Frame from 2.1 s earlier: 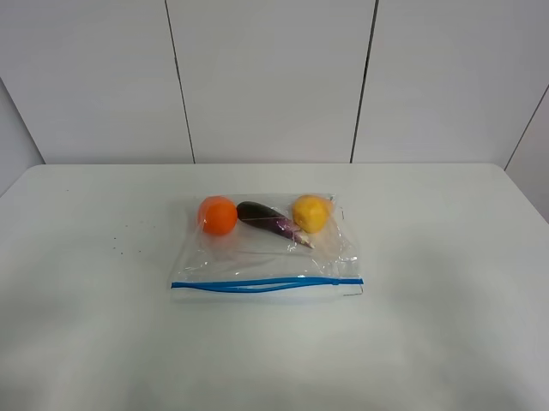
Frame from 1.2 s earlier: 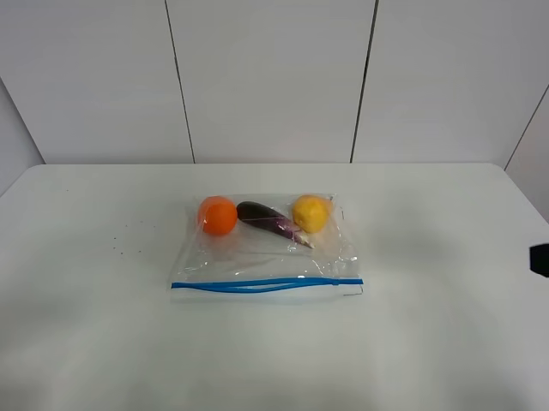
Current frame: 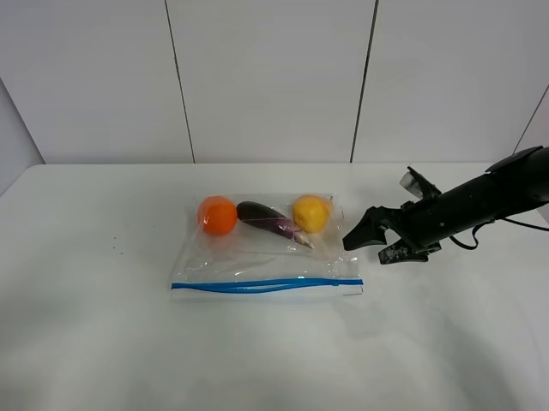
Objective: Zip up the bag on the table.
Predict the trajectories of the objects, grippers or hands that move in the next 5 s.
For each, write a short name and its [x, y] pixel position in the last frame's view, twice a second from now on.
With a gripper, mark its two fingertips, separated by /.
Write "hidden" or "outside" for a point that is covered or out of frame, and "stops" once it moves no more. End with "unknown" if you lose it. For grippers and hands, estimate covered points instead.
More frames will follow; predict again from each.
clear zip bag with blue zipper, holding produce: [266, 245] [266, 245] [265, 243] [264, 241] [261, 236] [259, 232] [258, 227] [257, 221] [256, 215] stops
right gripper: [345, 249]/[381, 263] [332, 265]/[359, 277] [332, 269]/[348, 276] [335, 271]/[342, 275] [332, 266]/[334, 270] [327, 257]/[328, 263] [326, 250]/[327, 255] [326, 241]/[327, 246] [327, 232]/[328, 238] [327, 229]/[328, 234] [327, 228]/[328, 233]

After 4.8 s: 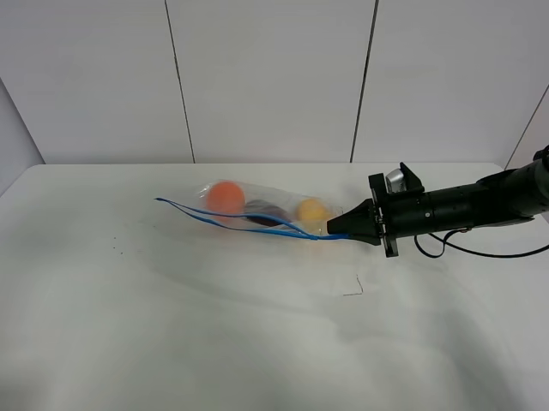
left gripper: outside outside [94, 154]/[117, 187] [213, 189]/[227, 223] [297, 219]/[302, 244] [303, 223]/[306, 239] [309, 227]/[311, 235] [310, 227]/[311, 232] [310, 227]/[311, 231] [308, 226]/[309, 229] [268, 216]/[269, 220]
right gripper: [327, 228]/[328, 233] [327, 228]/[328, 233] [327, 228]/[328, 233] [326, 225]/[327, 230] [326, 223]/[327, 228] [326, 222]/[327, 227] [326, 221]/[327, 226] [326, 220]/[327, 226] stops

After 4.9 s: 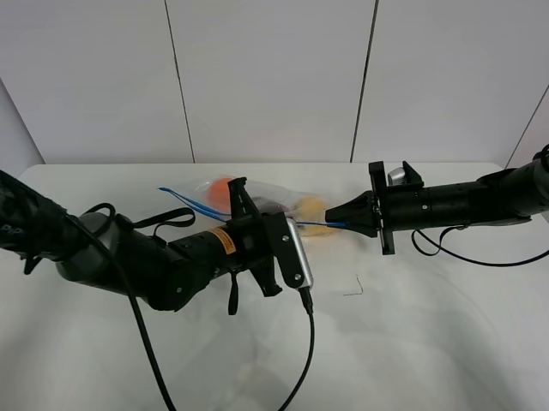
left gripper: [286, 221]/[287, 224] [211, 202]/[212, 205] [155, 202]/[156, 205] [143, 204]/[150, 217] [130, 206]/[145, 228] [118, 209]/[132, 230] [93, 224]/[112, 238] [53, 258]/[91, 264] [12, 293]/[69, 290] outside outside

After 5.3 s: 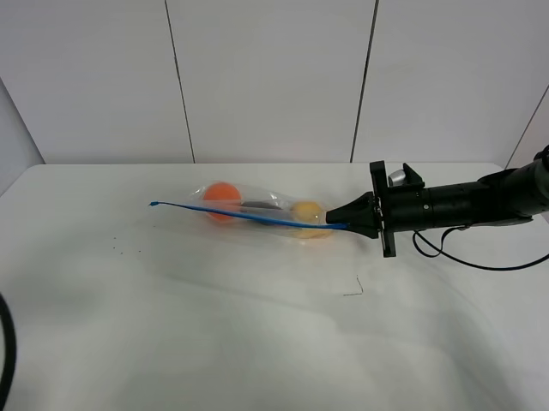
clear zip bag with blue zipper, holding produce: [254, 212] [254, 217] [254, 231] [254, 246] [254, 256] stops
right gripper: [325, 218]/[326, 223] [335, 216]/[342, 222] [363, 213]/[386, 219] [391, 210]/[431, 216] [420, 212]/[473, 216] [462, 265]/[521, 267] [508, 327]/[547, 331] outside outside outside outside

